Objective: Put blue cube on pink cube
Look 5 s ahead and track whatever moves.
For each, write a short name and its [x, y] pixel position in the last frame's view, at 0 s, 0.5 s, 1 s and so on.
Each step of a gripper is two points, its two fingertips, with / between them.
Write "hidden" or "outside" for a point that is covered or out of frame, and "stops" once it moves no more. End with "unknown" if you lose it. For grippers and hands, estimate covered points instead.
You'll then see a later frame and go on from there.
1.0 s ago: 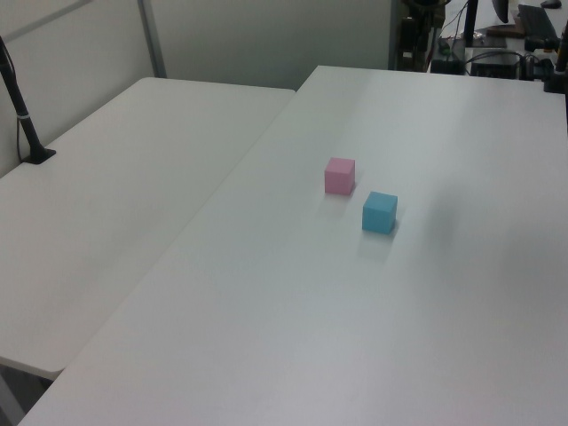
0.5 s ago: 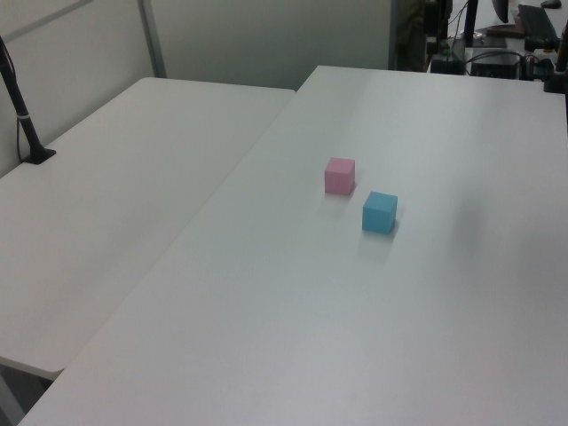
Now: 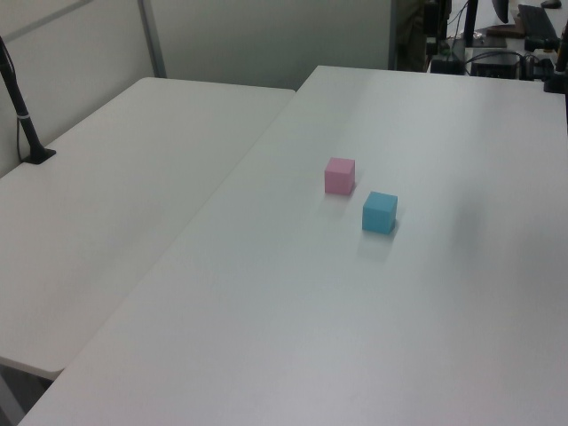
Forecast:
blue cube: [380, 213] [380, 213] [380, 213] [380, 213] [380, 213] [380, 213] [378, 209] [385, 152] [387, 116] [363, 122] [350, 137]
gripper: [441, 40]/[432, 55] [420, 62]/[414, 79] [393, 132]/[385, 152] [386, 188]/[376, 211] [387, 194]/[377, 218] [389, 202]/[379, 226] [387, 209]/[381, 225] [395, 144]/[389, 160] [401, 106]/[395, 120] [377, 113]/[369, 125] [359, 137]/[351, 150]

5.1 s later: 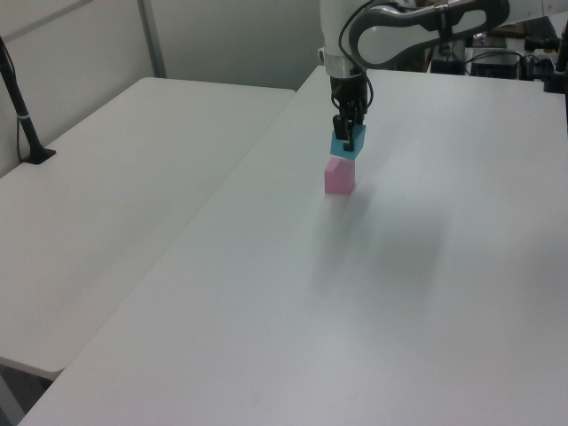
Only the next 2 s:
blue cube: [348, 141] [345, 153] stops
gripper: [359, 138]/[350, 151] [356, 149]/[347, 164] [354, 150]/[344, 165] [355, 149]/[338, 171] [367, 99]/[350, 120]

